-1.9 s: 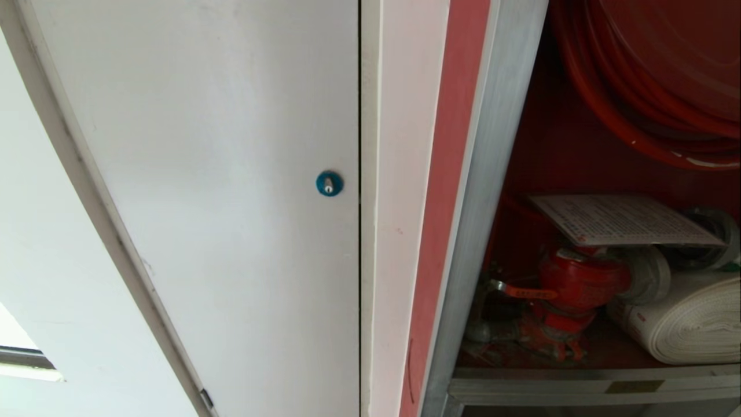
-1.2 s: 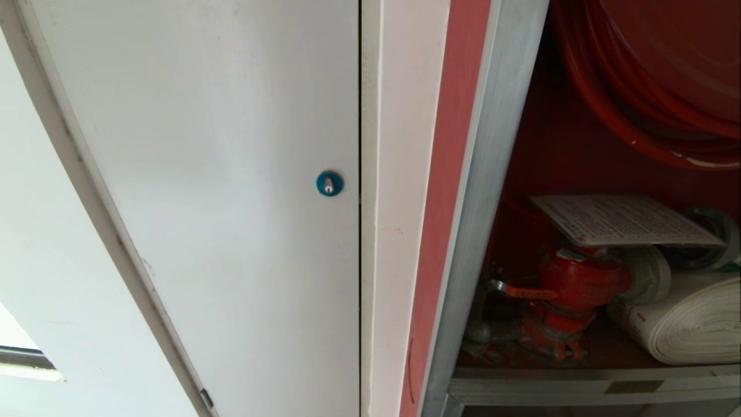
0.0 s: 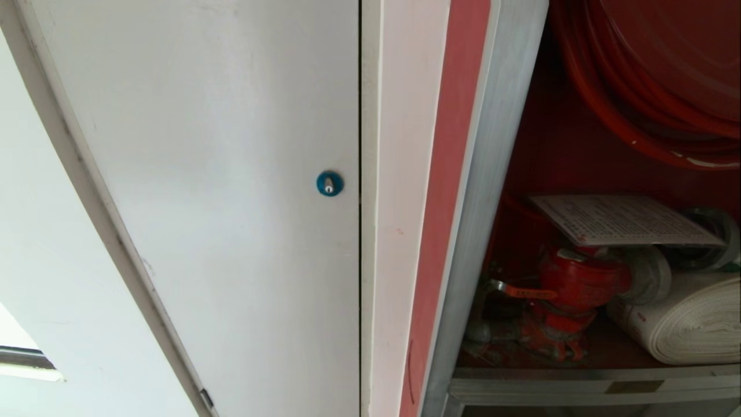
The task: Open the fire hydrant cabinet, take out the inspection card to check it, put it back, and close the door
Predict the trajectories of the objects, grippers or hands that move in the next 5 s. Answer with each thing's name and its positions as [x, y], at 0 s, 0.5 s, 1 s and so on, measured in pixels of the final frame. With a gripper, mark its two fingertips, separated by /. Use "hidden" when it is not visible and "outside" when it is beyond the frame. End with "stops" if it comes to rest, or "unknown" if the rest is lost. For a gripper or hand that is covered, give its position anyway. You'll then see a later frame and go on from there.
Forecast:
inspection card in clear plastic sleeve: [625, 220] [625, 220] [625, 220] [625, 220] [625, 220] [625, 220] [620, 217] [620, 211] [633, 221] [646, 241] [655, 239]
right gripper: outside outside [714, 214]/[721, 278] [686, 200]/[694, 261] [676, 191]/[683, 253] [667, 189]/[673, 245] [662, 200]/[666, 235] [666, 219]/[667, 226] [688, 230]/[689, 237] [716, 242]/[716, 250] outside

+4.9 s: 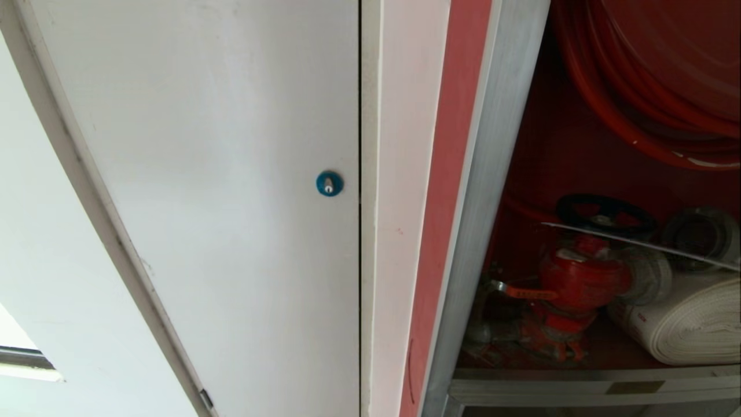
inspection card in clear plastic sleeve: [648, 246] [699, 198] [724, 216] [714, 224] [683, 214] [567, 235] [477, 281] [458, 291] [449, 290] stops
right gripper: outside outside outside outside [645, 396]/[654, 403] [558, 413]/[567, 416] [509, 416]/[518, 416] [509, 416]/[518, 416] [513, 416]/[522, 416] stops

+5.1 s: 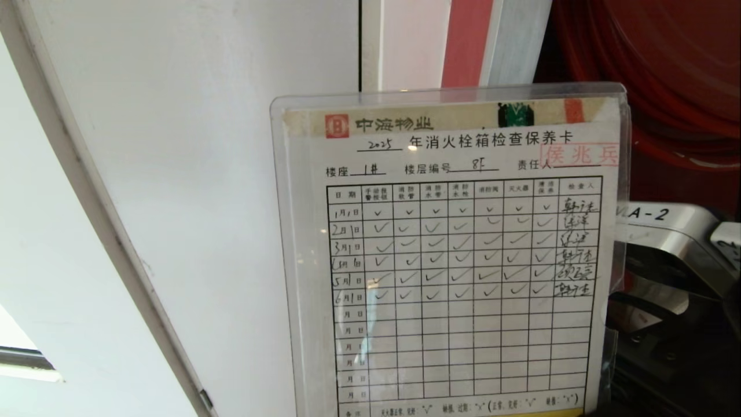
inspection card in clear plastic sleeve: [452, 287] [489, 317] [516, 332] [574, 290] [632, 247] [688, 219] [693, 213] [680, 214] [673, 206] [666, 198] [656, 195]
right gripper: [521, 416]/[529, 416] outside outside outside outside [636, 343]/[644, 346] [687, 305]/[692, 310] [715, 271]/[717, 278] [717, 239]/[718, 246] [718, 207]/[719, 214] [711, 194]/[711, 201]

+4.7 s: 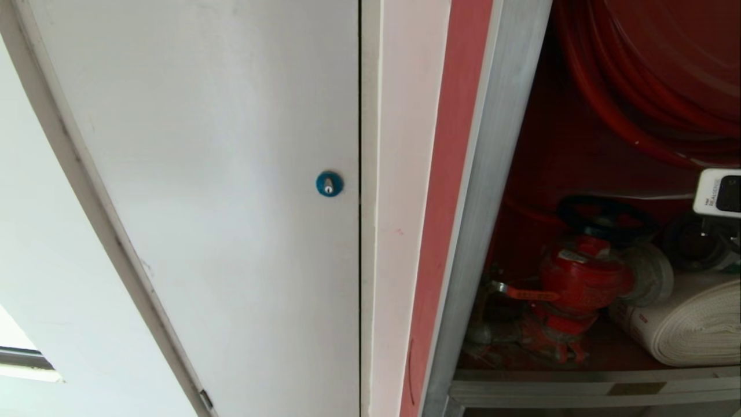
inspection card in clear plastic sleeve: [662, 195] [650, 196] [639, 197] [633, 206] [630, 215] stops
right gripper: [719, 192]/[719, 199] [704, 195]/[704, 202] [690, 197]/[690, 205] [690, 185]/[688, 219] [695, 174]/[692, 235] [717, 190]/[713, 260] [739, 211]/[734, 285] outside outside outside [719, 298]/[720, 307]

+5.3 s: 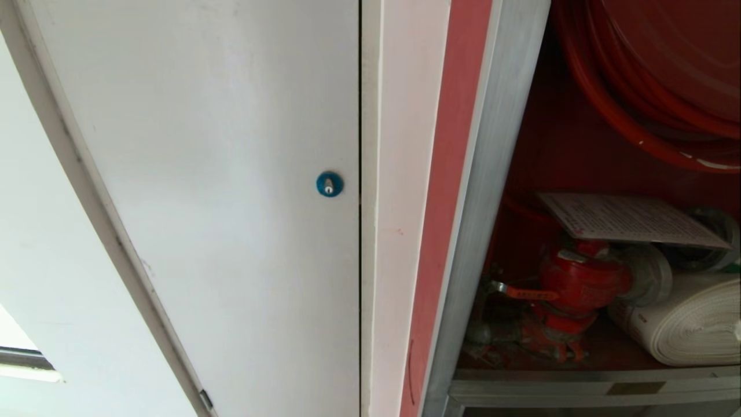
inspection card in clear plastic sleeve: [632, 220] [632, 220] [632, 220] [632, 220] [632, 220] [632, 220] [632, 220] [632, 220] [632, 220] [623, 214] [602, 201]

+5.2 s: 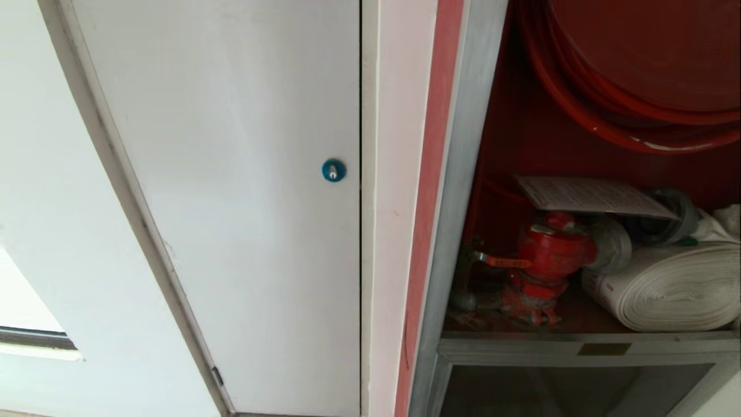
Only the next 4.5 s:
inspection card in clear plastic sleeve: [594, 196] [555, 175] [530, 161] [511, 149] [498, 140] [492, 137] stops

